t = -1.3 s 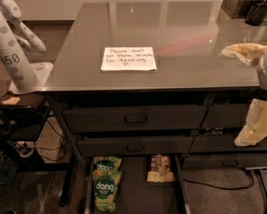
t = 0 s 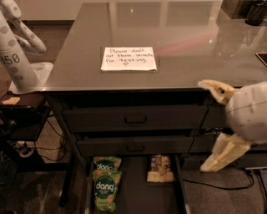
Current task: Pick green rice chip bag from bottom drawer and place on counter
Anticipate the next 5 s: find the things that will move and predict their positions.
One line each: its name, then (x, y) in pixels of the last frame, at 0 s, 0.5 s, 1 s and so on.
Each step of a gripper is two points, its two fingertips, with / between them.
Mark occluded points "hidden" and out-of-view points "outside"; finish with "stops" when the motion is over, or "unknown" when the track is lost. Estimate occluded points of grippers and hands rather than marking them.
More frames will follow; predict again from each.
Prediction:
robot gripper: (199, 84)/(201, 169) (178, 106)/(178, 183) (156, 127)/(154, 197) (152, 133)/(150, 200) (150, 143)/(148, 205) (150, 155)/(148, 211) (146, 161)/(142, 212) (144, 167)/(136, 212) (143, 170)/(135, 212) (140, 169)/(133, 212) (133, 167)/(126, 208)

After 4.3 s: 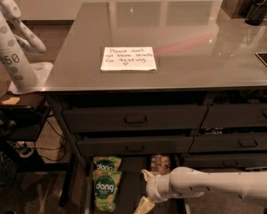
robot gripper: (142, 170)/(135, 212) (135, 168)/(128, 209) (129, 165)/(121, 205) (125, 163)/(117, 202) (125, 163)/(118, 200) (125, 163)/(118, 198) (123, 163)/(116, 196) (118, 166)/(114, 193) (115, 170)/(112, 188) (113, 174)/(112, 183) (115, 175)/(114, 183)

